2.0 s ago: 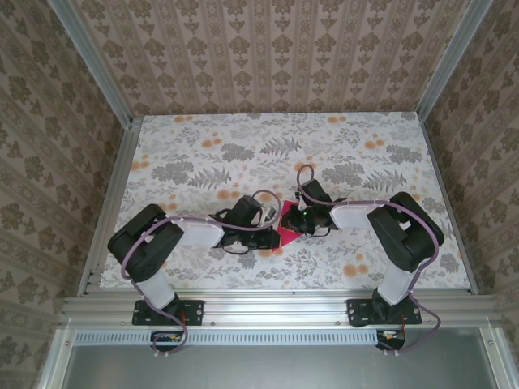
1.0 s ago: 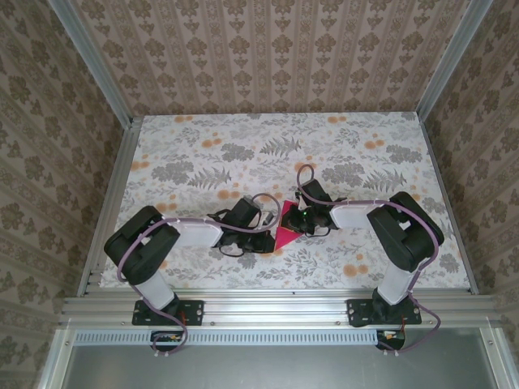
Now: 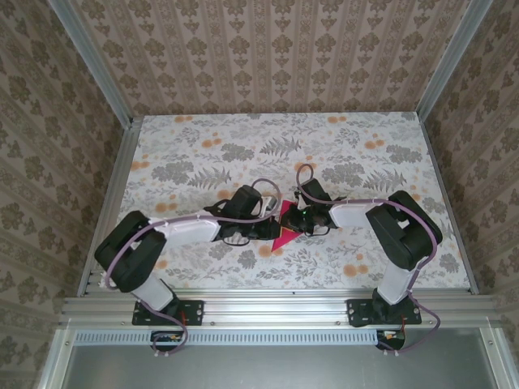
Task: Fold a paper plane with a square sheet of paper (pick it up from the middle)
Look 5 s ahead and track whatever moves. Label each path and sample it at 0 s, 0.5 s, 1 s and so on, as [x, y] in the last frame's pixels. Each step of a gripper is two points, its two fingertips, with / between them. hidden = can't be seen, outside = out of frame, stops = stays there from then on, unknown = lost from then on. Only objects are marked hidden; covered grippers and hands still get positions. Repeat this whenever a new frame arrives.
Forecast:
robot's right gripper: [281, 226]/[283, 227] [281, 226]/[283, 226] [295, 209]/[297, 210] [282, 228]/[284, 229] [285, 221]/[287, 222] [286, 216]/[288, 218] [290, 204]/[292, 206] [289, 203]/[291, 204] [289, 201]/[291, 202] [293, 194]/[295, 196] [300, 187]/[303, 190]

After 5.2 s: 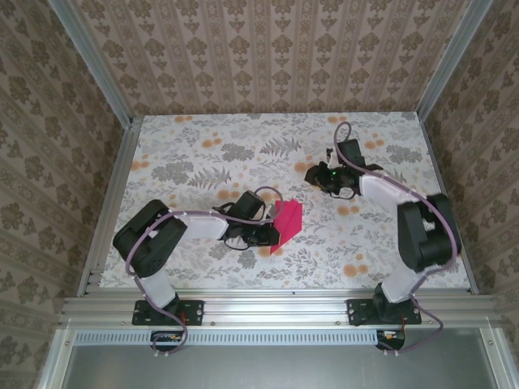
red folded paper: [285, 223] [285, 222] [285, 222] [285, 222] [285, 222] [285, 222] [286, 221] [301, 212] [323, 225] [296, 233] [287, 237]
robot's left gripper: [276, 242]/[278, 242] [277, 223]/[280, 223] [274, 229]/[274, 229] [273, 233]/[273, 233] [273, 233]/[274, 233] [275, 232]/[275, 232] [275, 232]/[276, 232] [259, 217]/[261, 217] [227, 216]/[231, 215] [215, 220]/[221, 218] [215, 222]/[222, 220]
robot's right gripper: [305, 180]/[310, 183] [310, 222]/[317, 226] [299, 228]/[306, 233] [295, 225]/[302, 231] [290, 220]/[297, 226] [282, 219]/[288, 224] [284, 223]/[285, 224] [301, 209]/[302, 209] [325, 215]/[326, 215] [295, 231]/[297, 230] [273, 238]/[290, 231]

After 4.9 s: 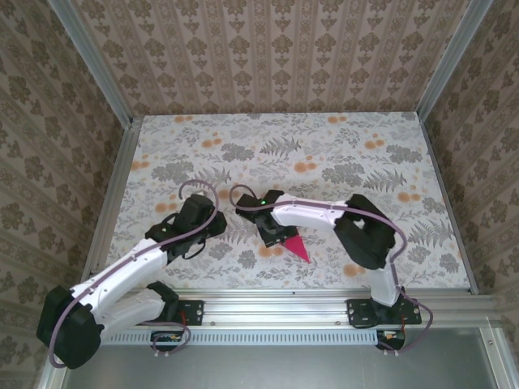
robot's left gripper: [214, 221]/[221, 219] [222, 225]/[230, 223] [247, 224]/[255, 223] [254, 227]/[263, 226] [254, 227]/[262, 226] [255, 227]/[263, 226] [258, 233]/[271, 231] [266, 238]/[280, 235] [268, 240]/[281, 236] [276, 238]/[284, 234] [282, 229]/[283, 228]
robot's right gripper: [275, 239]/[289, 233] [285, 231]/[297, 231] [290, 236]/[293, 237] [288, 238]/[289, 238] [289, 237]/[289, 237] [296, 238]/[297, 238] [295, 237]/[296, 237] stops

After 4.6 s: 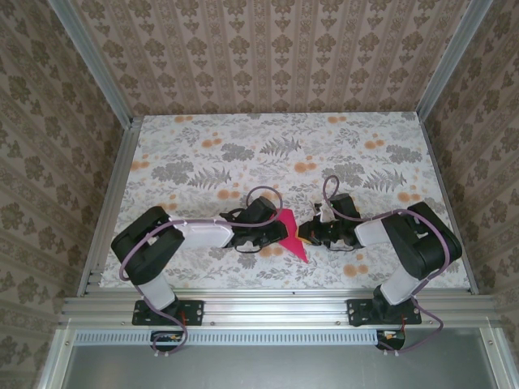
red folded paper: [288, 233] [287, 229] [288, 228] [288, 227] [288, 227] [289, 225] stops
robot's left gripper: [277, 237]/[284, 234] [280, 228]/[281, 228] [280, 227]/[280, 227] [280, 227]/[281, 226] [279, 227]/[280, 227] [278, 227]/[279, 227] [267, 224]/[280, 218] [267, 221]/[278, 217] [274, 223]/[287, 219] [273, 217]/[290, 210] [276, 219]/[287, 214]
robot's right gripper: [295, 236]/[296, 237] [296, 233]/[299, 236] [295, 237]/[304, 234] [284, 250]/[292, 242] [285, 244]/[291, 238] [287, 239]/[287, 239] [292, 239]/[292, 239] stops

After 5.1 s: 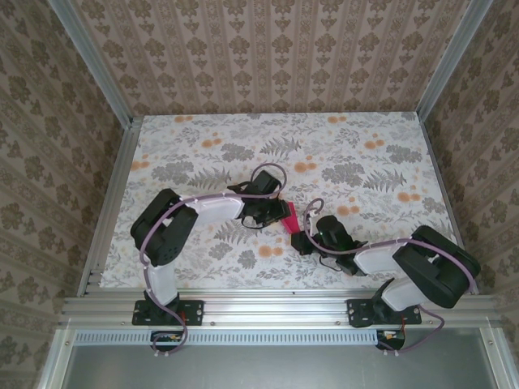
robot's left gripper: [277, 219]/[286, 215] [282, 214]/[283, 214] [281, 216]/[281, 216] [281, 216]/[282, 215] [280, 217]/[281, 216] [280, 217]/[281, 216] [280, 217]/[281, 216] [273, 217]/[284, 212] [264, 214]/[276, 209] [271, 219]/[287, 214] [269, 215]/[288, 207]

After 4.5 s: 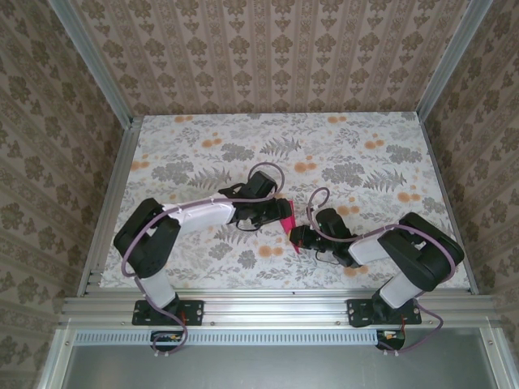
robot's left gripper: [271, 218]/[287, 213] [270, 215]/[288, 207] [274, 216]/[286, 211] [278, 216]/[281, 214] [279, 216]/[280, 215] [279, 216]/[280, 215] [267, 211]/[281, 205] [268, 215]/[275, 214] [275, 221]/[280, 219] [280, 219]/[285, 218] [282, 221]/[286, 220]

